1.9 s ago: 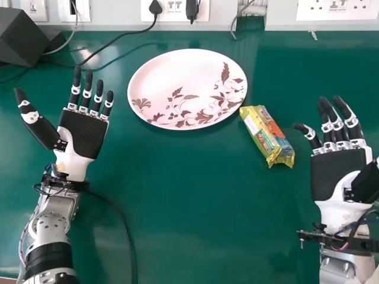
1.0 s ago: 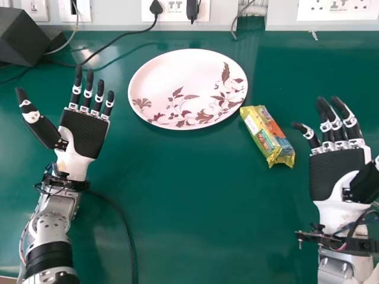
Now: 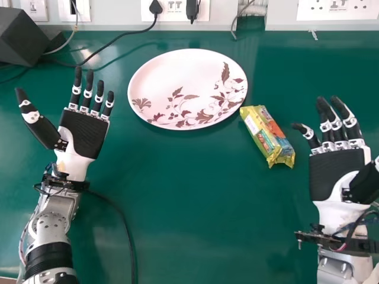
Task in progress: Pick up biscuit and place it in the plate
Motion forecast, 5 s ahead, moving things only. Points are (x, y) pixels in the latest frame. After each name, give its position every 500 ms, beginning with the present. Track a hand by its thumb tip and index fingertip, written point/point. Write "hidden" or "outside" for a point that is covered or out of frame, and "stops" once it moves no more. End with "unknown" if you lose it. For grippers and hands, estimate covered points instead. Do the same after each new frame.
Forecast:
left robot hand: (19, 90)/(78, 67) (19, 90)/(79, 67) (20, 90)/(80, 67) (21, 89)/(82, 67) (23, 88)/(84, 66) (23, 88)/(85, 65) (21, 88)/(83, 65) (22, 87)/(84, 64) (22, 86)/(85, 63) (23, 85)/(86, 62) (27, 84)/(89, 62)
right robot hand: (378, 133)/(333, 98) (378, 128)/(332, 96) (378, 124)/(331, 94) (372, 110)/(323, 85) (343, 96)/(312, 74) (313, 96)/(303, 73) (289, 101)/(297, 78) (268, 106)/(303, 69) (250, 111)/(305, 63) (241, 113)/(299, 63) (240, 108)/(299, 57)

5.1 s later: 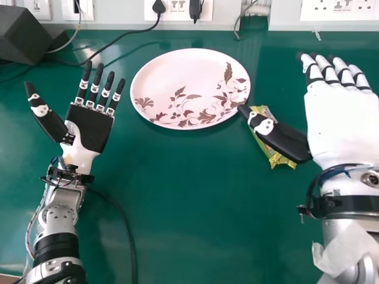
right robot hand: (240, 107)/(299, 55) (237, 116)/(287, 67) (240, 125)/(285, 79) (248, 130)/(293, 90) (243, 131)/(285, 95) (240, 137)/(279, 104) (245, 141)/(284, 114) (249, 136)/(289, 111) (245, 136)/(288, 114) (248, 137)/(286, 118) (251, 138)/(284, 122)

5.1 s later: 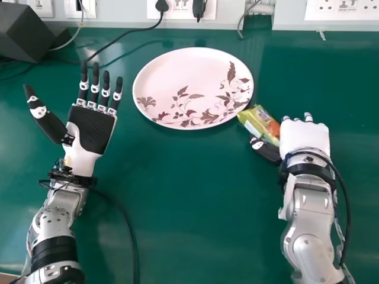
yellow biscuit packet: (269, 132) (273, 131) (276, 129) (277, 128) (277, 125) (280, 115) (279, 104) (276, 92) (272, 78) (265, 64) (256, 51)
left robot hand: (26, 86)/(83, 62) (28, 90)/(81, 63) (38, 94)/(85, 68) (42, 93)/(88, 68) stops
right robot hand: (252, 138)/(284, 123) (258, 132)/(286, 123) (263, 128)/(289, 122) (264, 127)/(290, 121) (264, 125)/(291, 119) (266, 115)/(295, 108) (265, 105)/(295, 97) (260, 95)/(291, 84) (257, 82)/(289, 70) (251, 69)/(284, 56) (243, 57)/(276, 42)

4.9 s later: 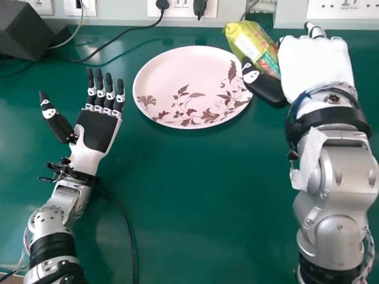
yellow biscuit packet: (259, 53) (245, 43) (224, 45) (214, 41) (206, 46) (208, 58) (206, 69) (203, 78) (201, 88) (198, 87) (196, 88)
right robot hand: (246, 59)/(279, 44) (232, 49)/(263, 33) (214, 51)/(241, 36) (204, 49)/(229, 33) (198, 53)/(221, 37) (199, 64)/(220, 48) (198, 74)/(217, 59) (196, 82)/(214, 68) (194, 90)/(212, 77) (191, 89)/(209, 76) (188, 89)/(207, 76)

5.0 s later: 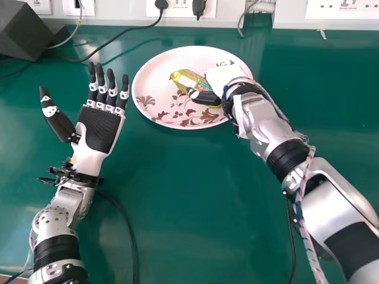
left robot hand: (43, 88)/(91, 63) (39, 83)/(93, 59) (35, 81)/(93, 54) (34, 80)/(94, 54) (39, 79)/(97, 53) (36, 80)/(97, 53) (38, 79)/(99, 54) (42, 78)/(100, 54) (46, 77)/(101, 54) (48, 77)/(102, 54) (49, 77)/(103, 54)
right robot hand: (188, 89)/(207, 76) (184, 96)/(205, 79) (181, 99)/(203, 80) (183, 98)/(207, 79) (188, 87)/(213, 67) (190, 82)/(216, 61) (192, 78)/(219, 55) (201, 73)/(226, 53) (215, 64)/(233, 50) (237, 65)/(245, 55) (274, 68)/(260, 61)

